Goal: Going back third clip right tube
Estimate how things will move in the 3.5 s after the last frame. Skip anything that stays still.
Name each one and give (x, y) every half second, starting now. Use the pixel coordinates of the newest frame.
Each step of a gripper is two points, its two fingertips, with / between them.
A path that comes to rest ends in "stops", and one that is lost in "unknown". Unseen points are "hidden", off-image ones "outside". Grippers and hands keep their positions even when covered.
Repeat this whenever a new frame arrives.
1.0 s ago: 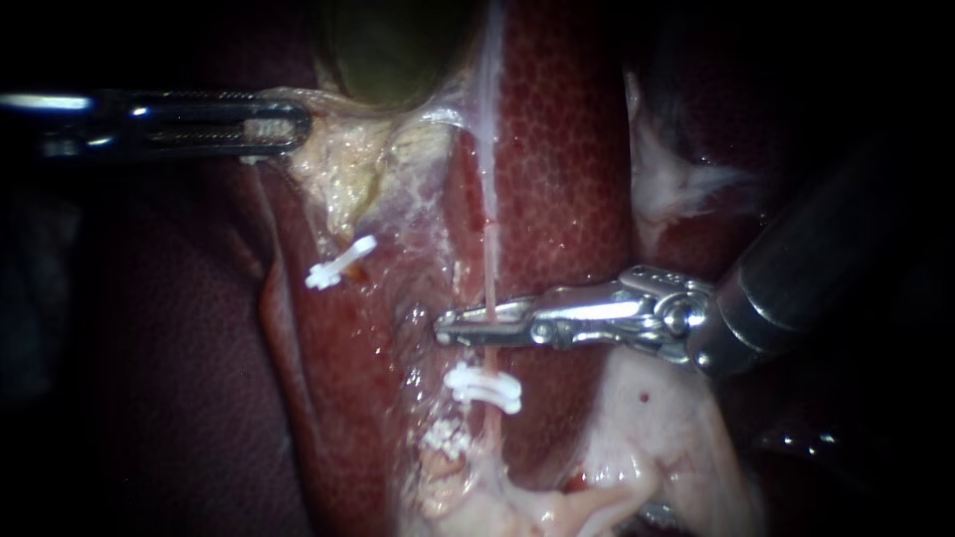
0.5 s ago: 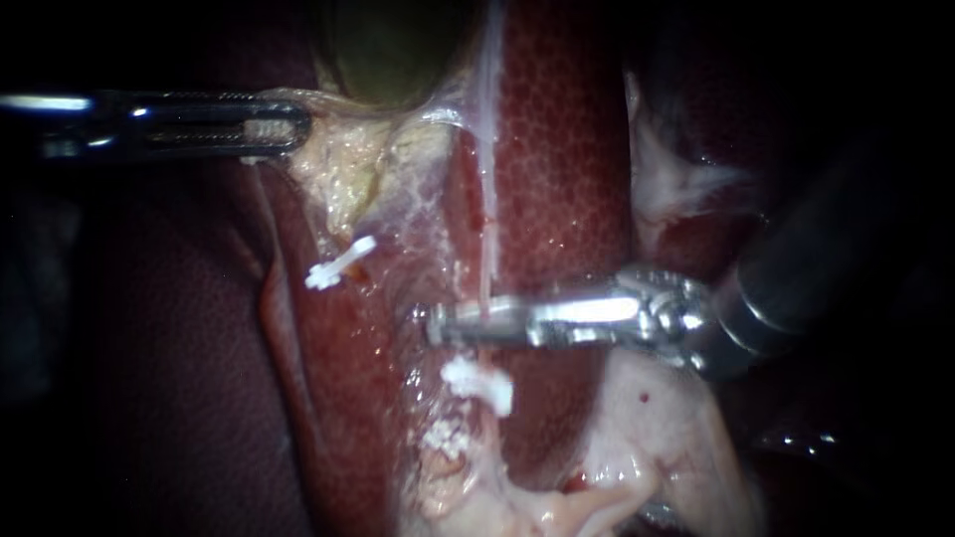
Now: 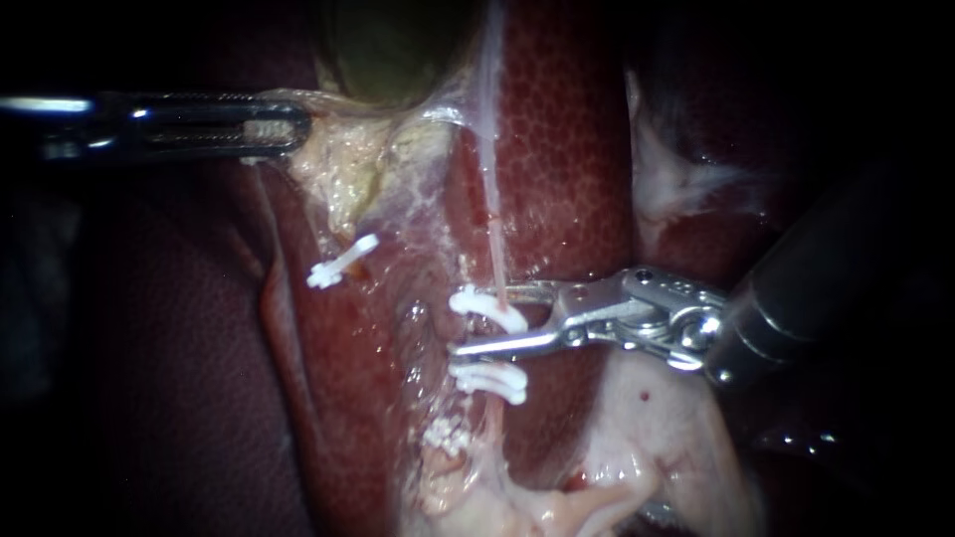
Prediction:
green gallbladder with pale neck: (379, 100) (379, 101) (380, 104) (381, 104) (382, 104) (380, 107) (389, 112) (407, 128)
left gripper: (309, 121)/(306, 133) (309, 122)/(306, 134) (312, 124)/(309, 136) (313, 126)/(310, 138) (315, 127)/(312, 139) (312, 130)/(309, 142) (330, 139)/(327, 151) (403, 189)/(400, 203)
right gripper: (460, 291)/(451, 354) (497, 292)/(491, 358) (467, 309)/(461, 378) (452, 304)/(445, 372) (472, 285)/(467, 349) (536, 265)/(537, 345) (564, 251)/(569, 343) (566, 251)/(570, 343)

